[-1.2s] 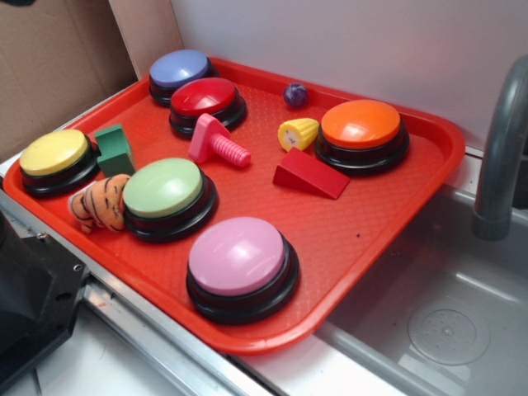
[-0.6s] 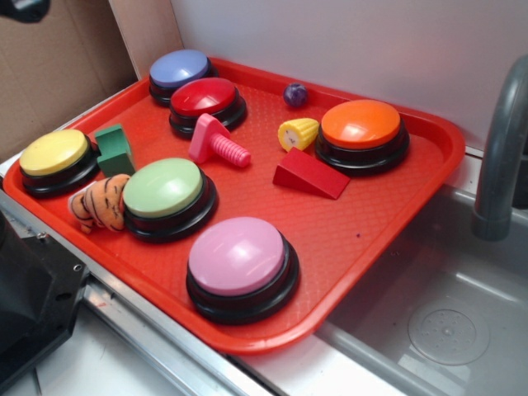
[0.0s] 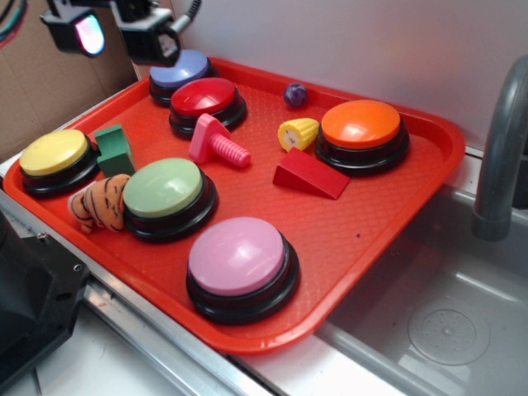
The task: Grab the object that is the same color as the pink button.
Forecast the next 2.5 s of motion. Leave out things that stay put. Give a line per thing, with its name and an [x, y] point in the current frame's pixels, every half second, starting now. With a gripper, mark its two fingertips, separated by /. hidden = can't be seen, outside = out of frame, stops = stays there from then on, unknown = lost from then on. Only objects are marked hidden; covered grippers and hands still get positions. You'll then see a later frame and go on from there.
pink toy bolt: [216, 144] [216, 144] [215, 143] [210, 145] [202, 148] [186, 143]
robot's right gripper: [87, 52]/[145, 57] [145, 91]/[204, 94] [164, 122]/[221, 121] [178, 139]/[231, 139] [192, 139]/[223, 138] [195, 138]/[218, 137]

